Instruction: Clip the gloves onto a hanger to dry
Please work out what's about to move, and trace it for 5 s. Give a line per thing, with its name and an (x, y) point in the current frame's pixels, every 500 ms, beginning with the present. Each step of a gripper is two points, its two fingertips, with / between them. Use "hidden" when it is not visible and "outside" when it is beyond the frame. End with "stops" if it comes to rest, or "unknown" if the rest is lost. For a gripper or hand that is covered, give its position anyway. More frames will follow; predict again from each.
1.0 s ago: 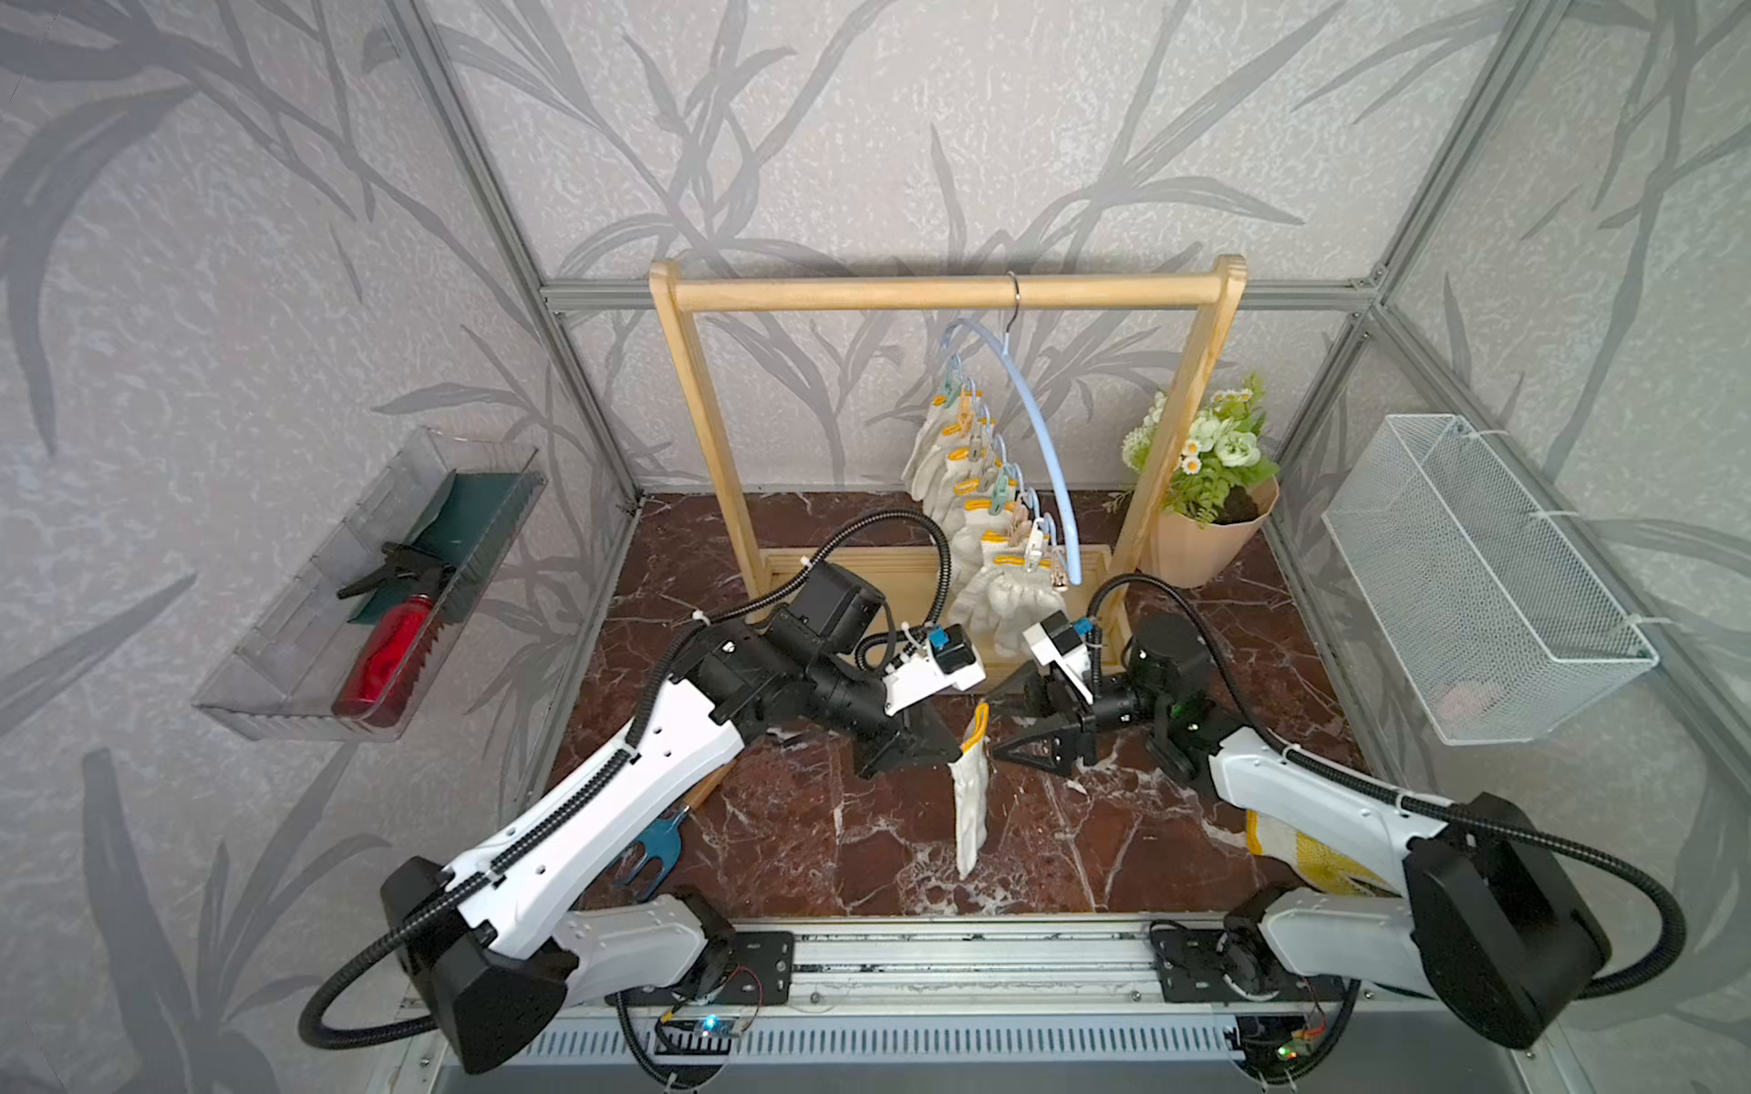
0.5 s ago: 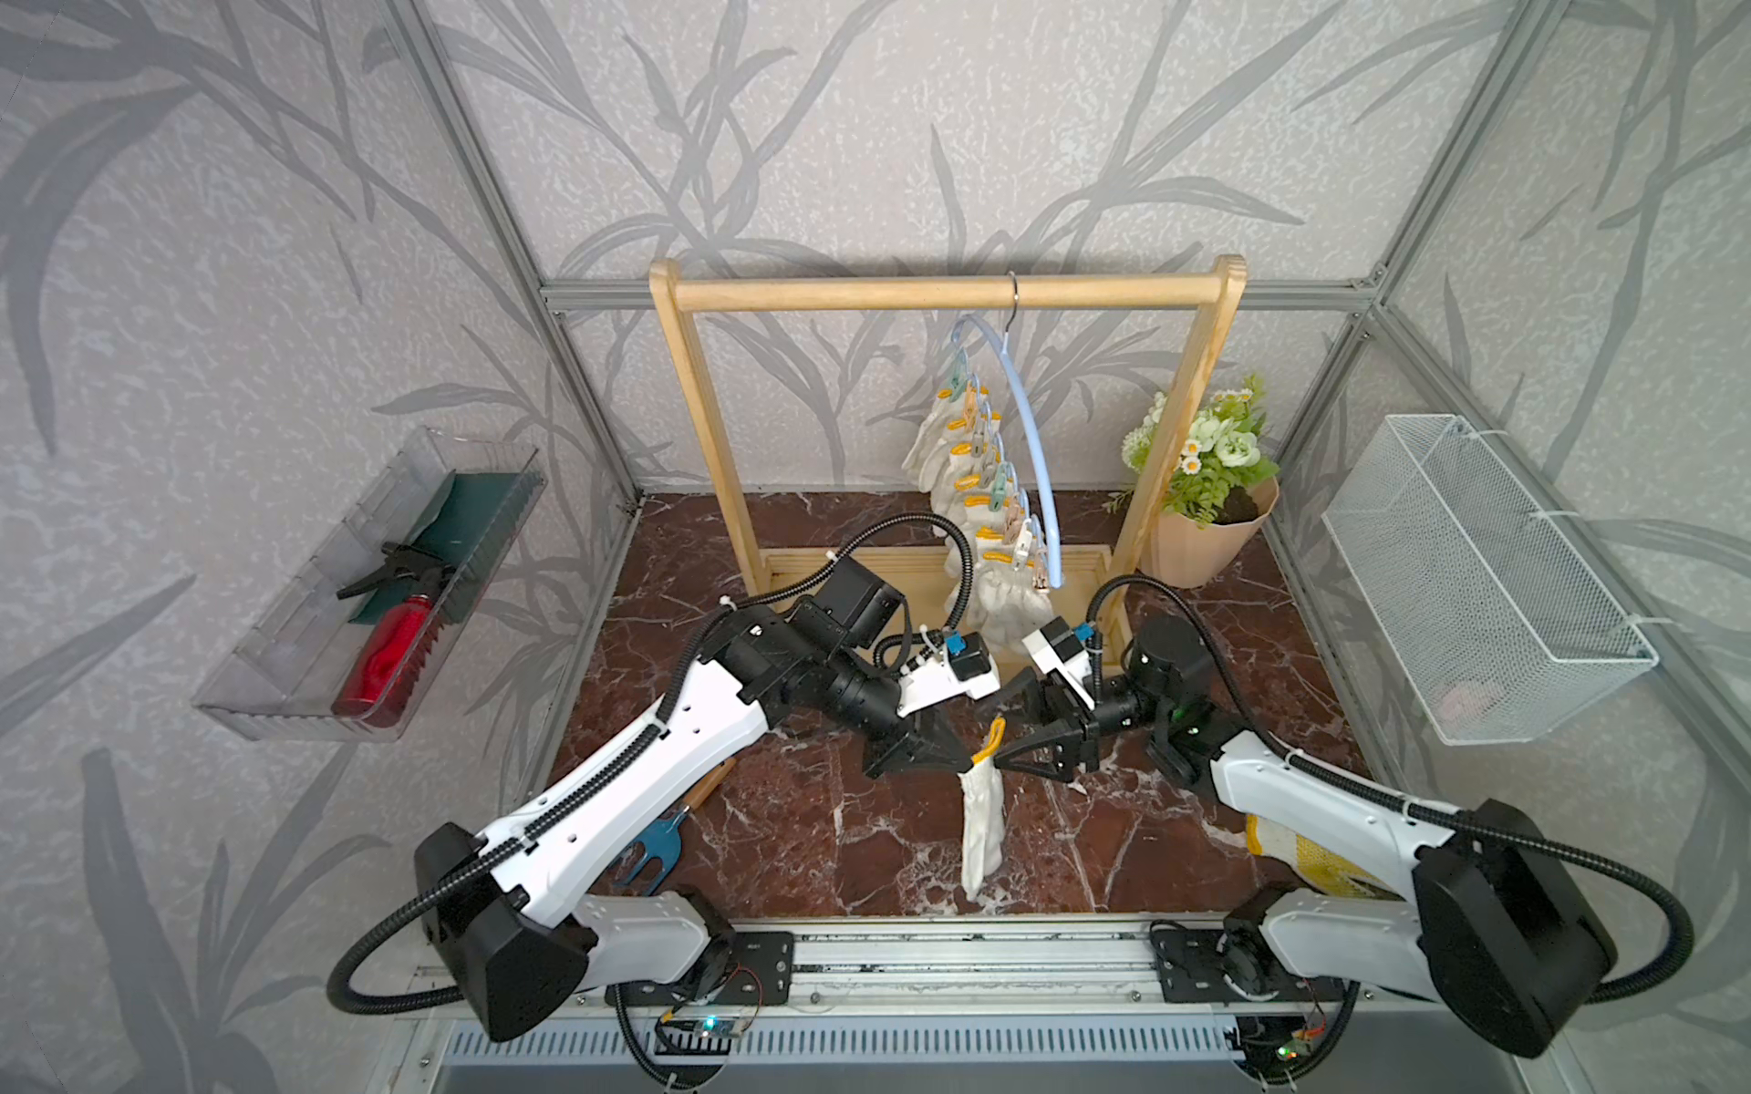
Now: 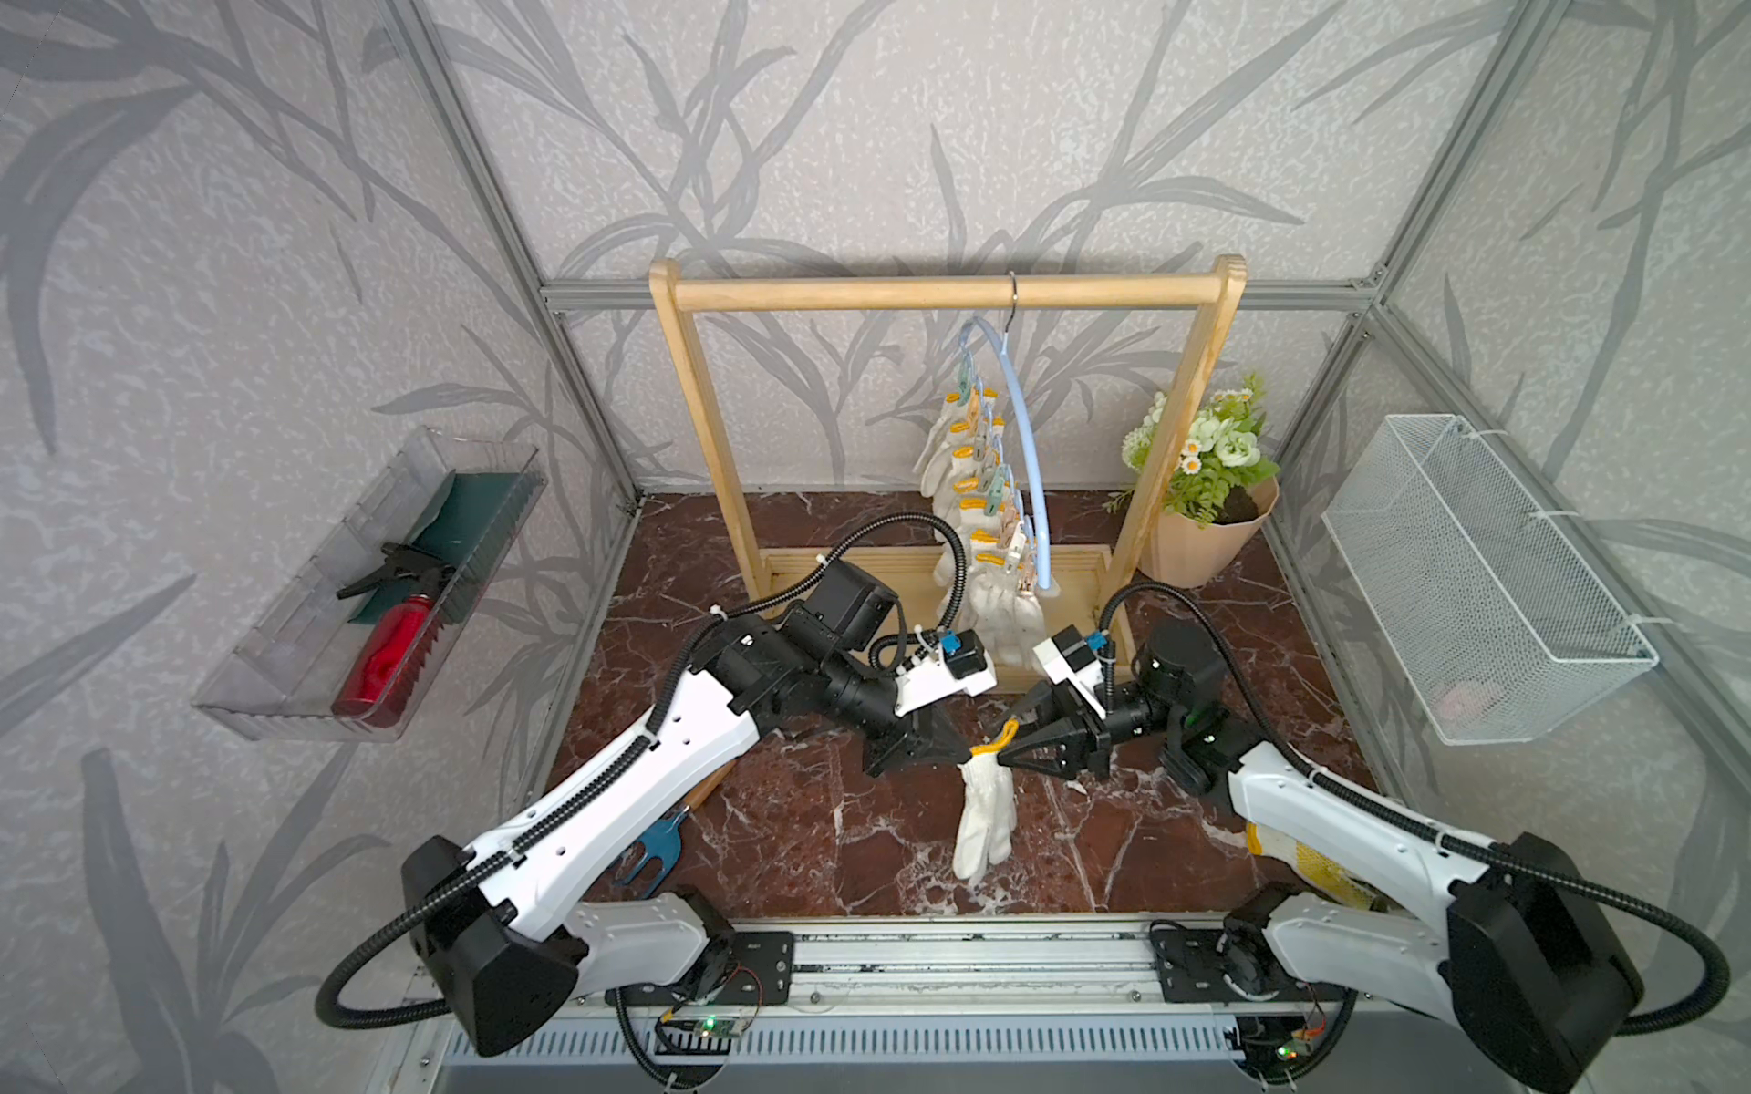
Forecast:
white glove with yellow cuff: (985, 807) (972, 804) (977, 778) (982, 749) (990, 736) (990, 730) (990, 728) (991, 727) (993, 721) (991, 705) (978, 683)
robot's left gripper: (967, 754)/(967, 755) (955, 741)/(956, 743) (947, 707)/(947, 709) (950, 663)/(962, 691) (979, 616)/(990, 646) (990, 589)/(998, 620) (1009, 571)/(1015, 605) (1018, 566)/(1022, 601) (1019, 572)/(1021, 600) (1016, 576)/(1018, 587) (1013, 575)/(1014, 586)
robot's right gripper: (997, 759)/(987, 734) (995, 753)/(991, 743) (996, 743)/(996, 740) (1000, 724)/(1000, 721) (1007, 713)/(1007, 710) (1006, 709)/(1007, 706) (1006, 708)/(1006, 705) (1009, 707)/(1009, 704) (1009, 707)/(1010, 704) (1009, 695)/(1010, 692) (1003, 655)/(1003, 652)

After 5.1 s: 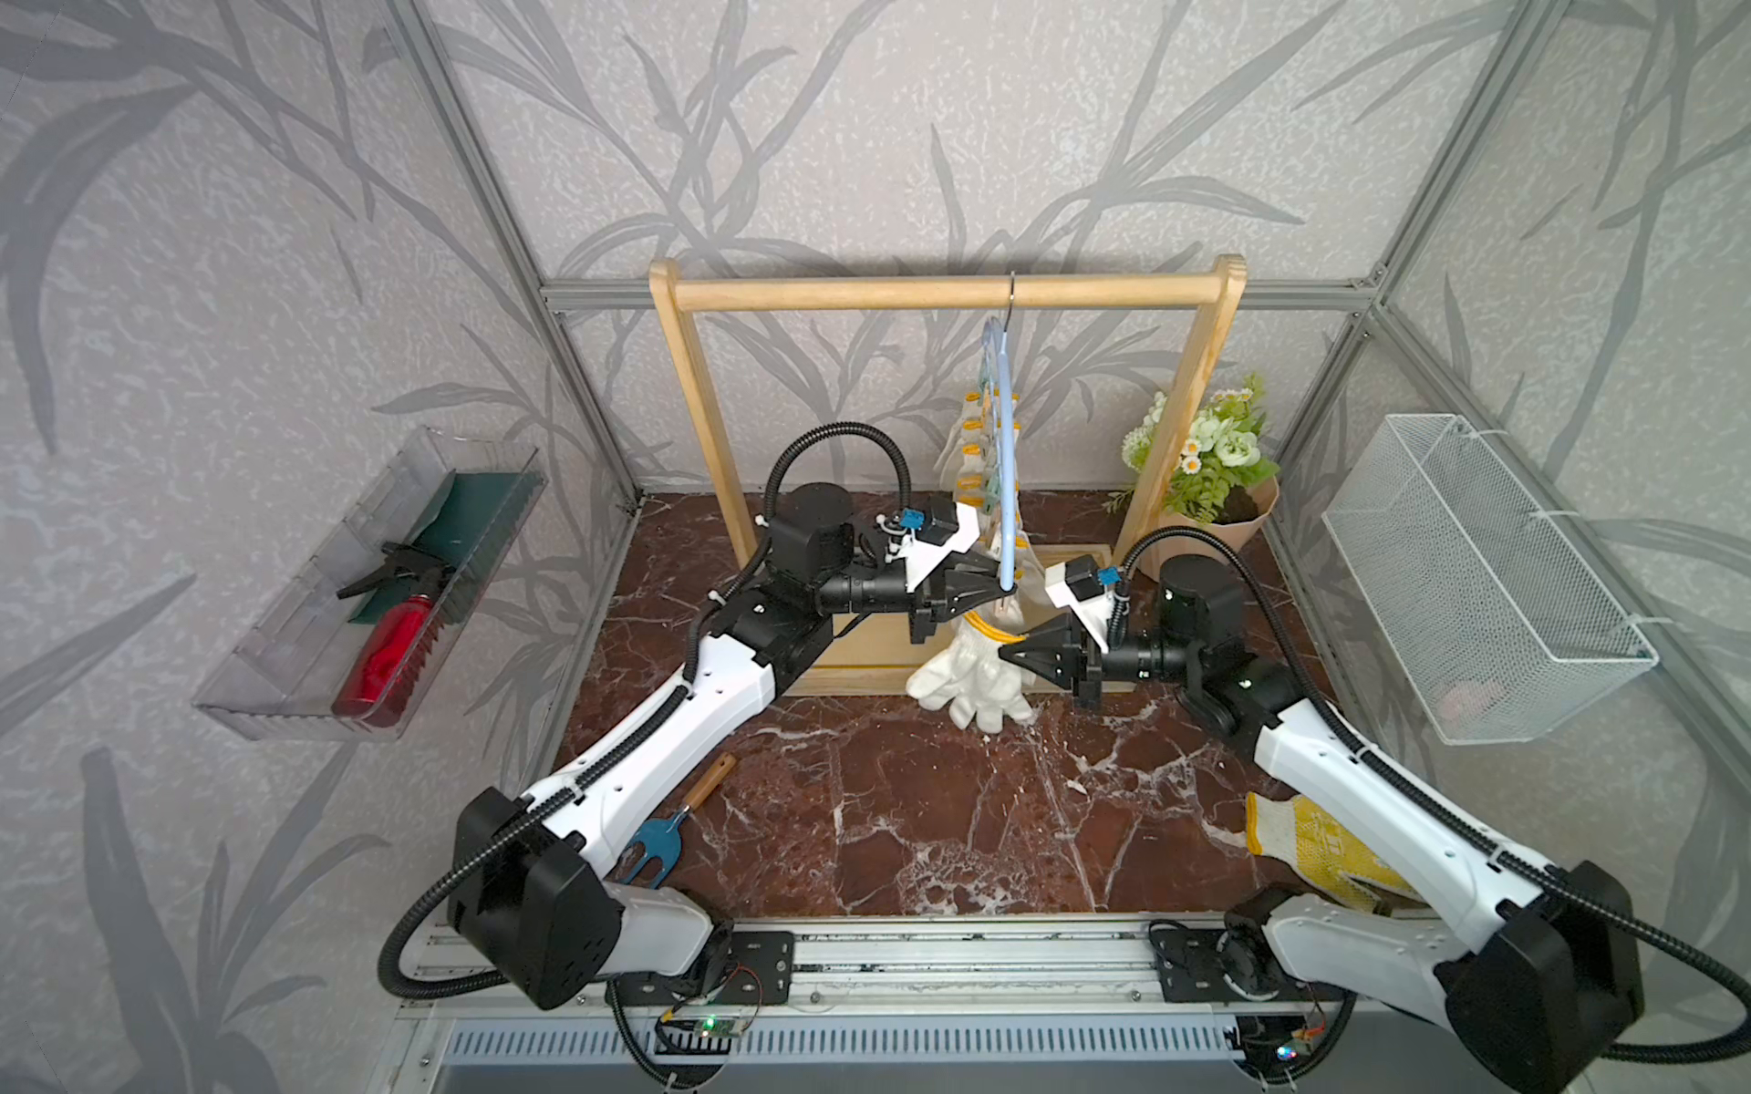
white glove with yellow cuff: (971, 676) (980, 662) (980, 668) (980, 663) (980, 662) (980, 658) (983, 653) (987, 648) stops
robot's left gripper: (1012, 576)/(1014, 586) (1011, 581)/(1013, 592) (1010, 581)/(1012, 591) (1012, 584)/(1013, 594) (1010, 584)/(1011, 594) (1010, 583)/(1011, 593) (1011, 584)/(1012, 595) (1009, 570)/(1013, 598) (969, 553)/(990, 607) (784, 581)/(850, 602) (700, 636)/(768, 635)
robot's right gripper: (1000, 651)/(1001, 648) (1009, 632)/(1009, 629) (1007, 636)/(1007, 633) (1007, 630)/(1007, 627) (1004, 630)/(1004, 627) (1004, 626)/(1004, 623) (1007, 618)/(1007, 615) (1008, 612)/(1008, 609) (1017, 630)/(1033, 588) (1097, 620)/(1149, 602) (1128, 636)/(1193, 629)

